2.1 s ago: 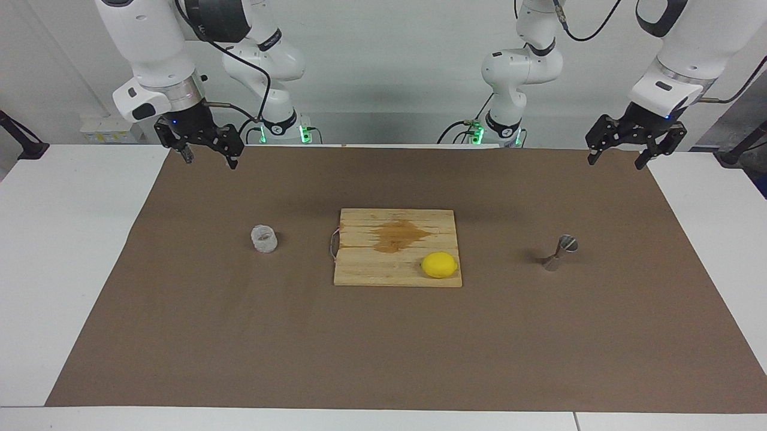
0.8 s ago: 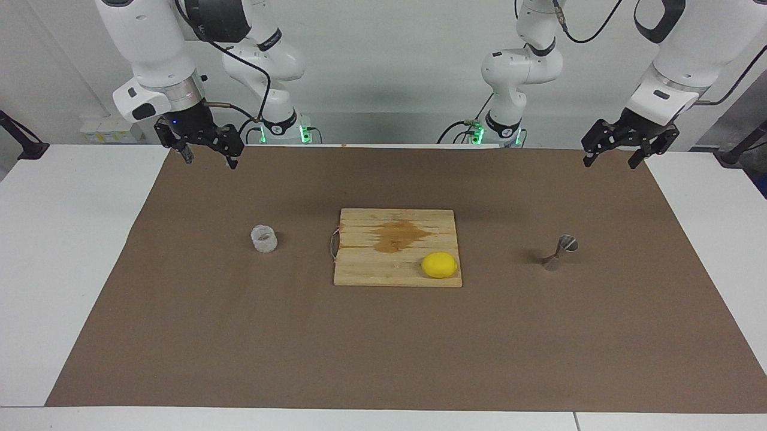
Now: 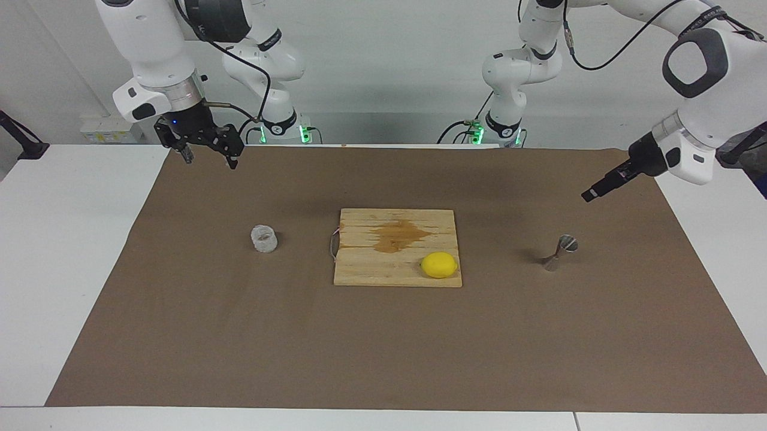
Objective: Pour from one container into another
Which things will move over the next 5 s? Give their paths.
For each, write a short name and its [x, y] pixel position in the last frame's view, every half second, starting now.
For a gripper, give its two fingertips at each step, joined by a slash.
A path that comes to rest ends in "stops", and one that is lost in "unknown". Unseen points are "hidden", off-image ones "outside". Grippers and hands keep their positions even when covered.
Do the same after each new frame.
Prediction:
robot's left gripper: [589, 198]/[608, 184] [609, 214]/[614, 193] [615, 239]/[607, 213] [606, 253]/[595, 224] [589, 259]/[577, 230] [581, 261]/[569, 232] [573, 261]/[562, 231] [570, 260]/[558, 231] stops

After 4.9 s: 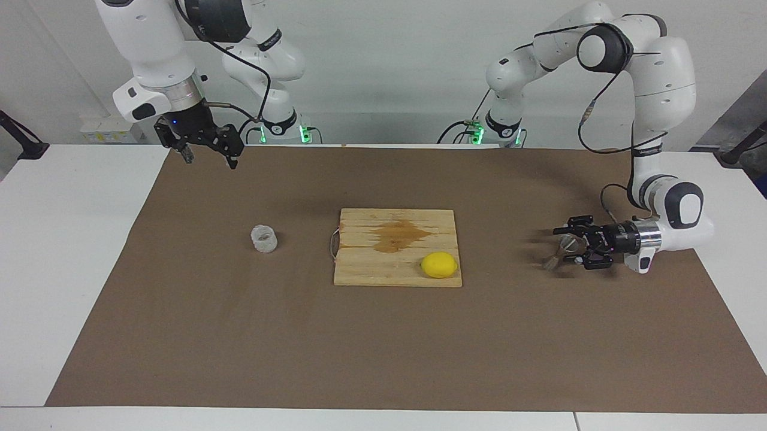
metal jigger: [560, 253] [559, 252] [560, 252] [563, 248] [544, 239] [501, 228] [452, 219] [419, 220] [403, 225] [397, 228] [390, 225]
robot's left gripper: [565, 258]/[556, 234] [560, 253]/[554, 240] [561, 254]/[556, 242] [565, 252]/[559, 239] [552, 239]/[546, 225] [503, 231]/[497, 217] [450, 221]/[445, 208] [418, 225]/[411, 213] [403, 231]/[396, 219] [397, 235]/[391, 224] [386, 229]/[381, 218]

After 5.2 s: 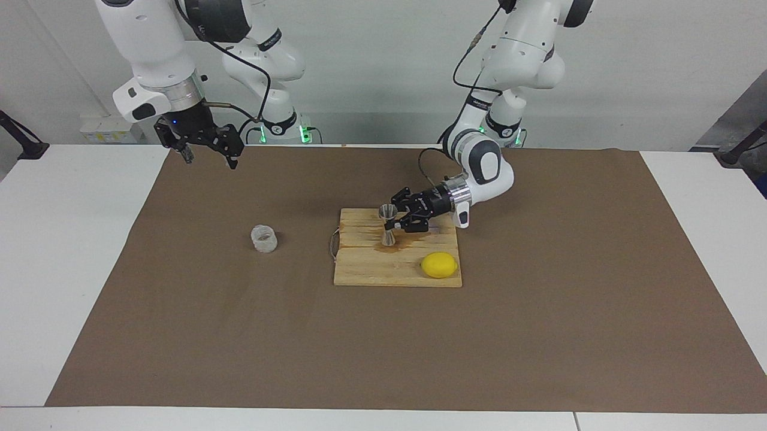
robot's left gripper: [385, 229]/[379, 218] [379, 226]/[374, 215] [378, 225]/[373, 215] [379, 227]/[374, 215] [389, 235]/[377, 210] [398, 238]/[384, 214] [410, 236]/[394, 213] [417, 233]/[402, 212] [421, 233]/[409, 213] [434, 234]/[424, 212] [462, 232]/[457, 208]
robot's right gripper: [192, 161]/[233, 166] [192, 161]/[233, 166] [192, 161]/[233, 166] [192, 161]/[233, 166] [188, 160]/[229, 166] [186, 170]/[228, 173] [200, 195]/[241, 185] [217, 215]/[246, 192] [229, 237]/[247, 209] [242, 247]/[255, 219] [253, 253]/[265, 227]

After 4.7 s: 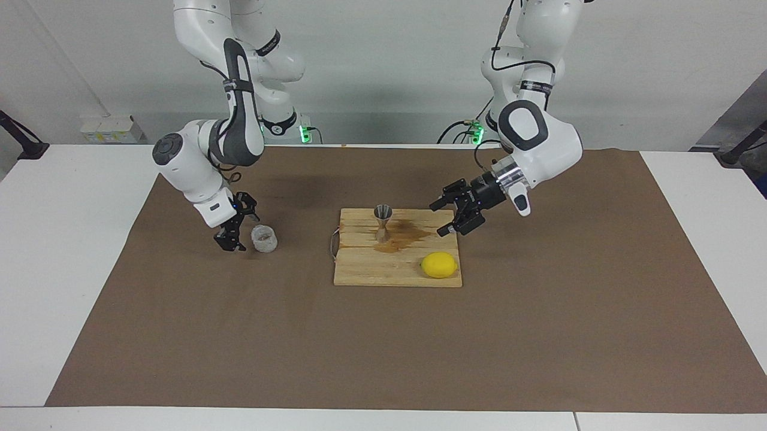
small translucent cup: [264, 238] [265, 238] [265, 238] [267, 237] [269, 238] [291, 239] [313, 236] [331, 234] [339, 227] [346, 223] [351, 219]
robot's left gripper: [440, 234]/[432, 211] [475, 232]/[472, 208] [503, 236]/[505, 213] [523, 241]/[533, 220] [560, 235]/[582, 223] [590, 224]/[624, 221] [603, 194]/[648, 195] [599, 178]/[642, 181] [597, 179]/[641, 180] [584, 175]/[627, 175] [577, 181]/[619, 182]
robot's right gripper: [243, 249]/[256, 222] [258, 254]/[270, 228] [260, 254]/[271, 228] [264, 251]/[270, 235] [266, 252]/[272, 237] [293, 252]/[301, 237] [310, 252]/[318, 237] [324, 249]/[332, 234] [332, 242]/[338, 227] [335, 239]/[340, 224] [341, 233]/[345, 218]

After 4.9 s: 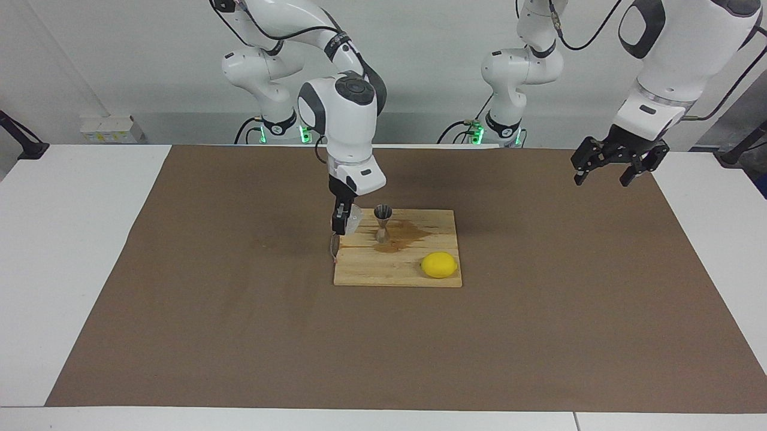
small translucent cup: [350, 219] [355, 218] [362, 217] [365, 216] [366, 214] [367, 211] stops
robot's right gripper: [340, 234]/[344, 219] [348, 232]/[351, 218] [355, 230]/[356, 217] [358, 228]/[358, 216] [359, 227]/[358, 216] [362, 223]/[359, 213] [359, 220]/[356, 211] stops

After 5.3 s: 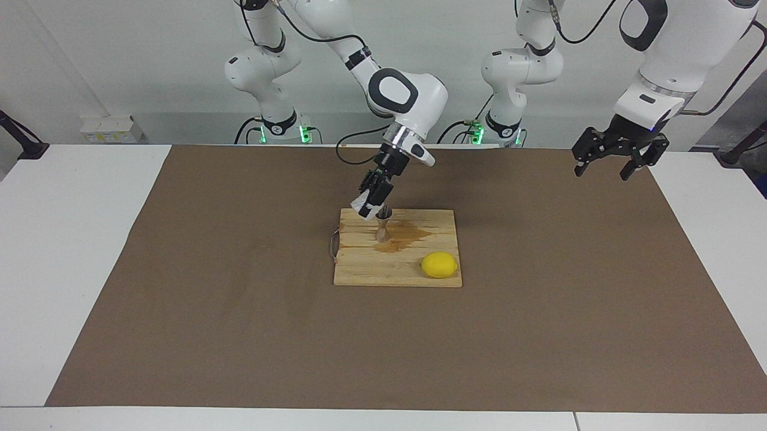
small translucent cup: [366, 206] [364, 206] [363, 206] [363, 206] [363, 206] [362, 204] [357, 203] [341, 207] [319, 219] [306, 229] [294, 231]
robot's right gripper: [361, 216]/[357, 211] [361, 217]/[356, 211] [360, 217]/[355, 212] [360, 216]/[355, 211] [359, 215]/[356, 209] [356, 215]/[355, 208] [349, 212]/[353, 204] [330, 213]/[340, 202] [310, 227]/[321, 214] [299, 241]/[306, 227] [289, 243]/[293, 228]

